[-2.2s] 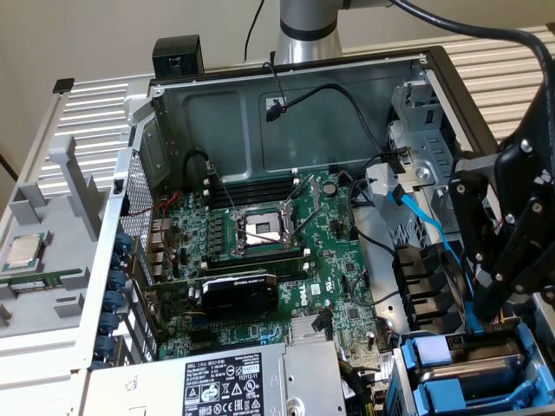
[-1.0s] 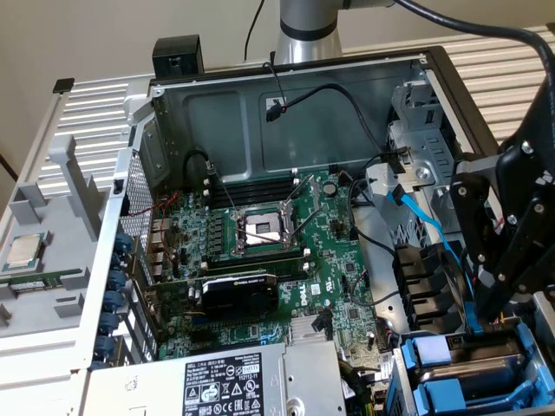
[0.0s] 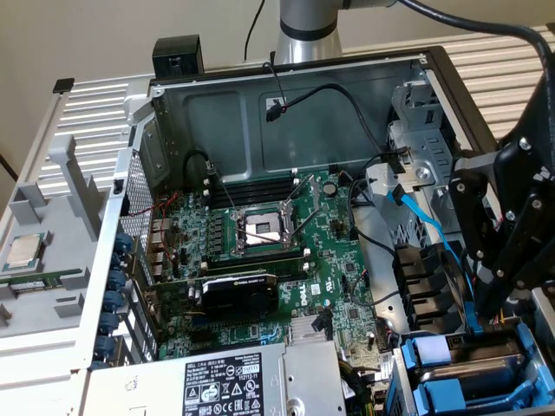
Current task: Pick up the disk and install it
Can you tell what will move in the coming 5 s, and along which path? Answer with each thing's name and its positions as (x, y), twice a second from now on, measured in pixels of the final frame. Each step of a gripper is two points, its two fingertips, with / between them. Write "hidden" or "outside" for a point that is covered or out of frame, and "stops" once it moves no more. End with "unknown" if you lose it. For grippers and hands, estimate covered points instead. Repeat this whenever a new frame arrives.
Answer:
black robot gripper: (480, 316)/(487, 320) (480, 320)/(487, 323) (480, 323)/(487, 326) (478, 327)/(485, 331) (475, 332)/(482, 335) (474, 333)/(481, 337) (473, 335)/(480, 338) (473, 335)/(480, 339) (475, 331)/(482, 334) (480, 319)/(488, 323) (485, 307)/(493, 311)

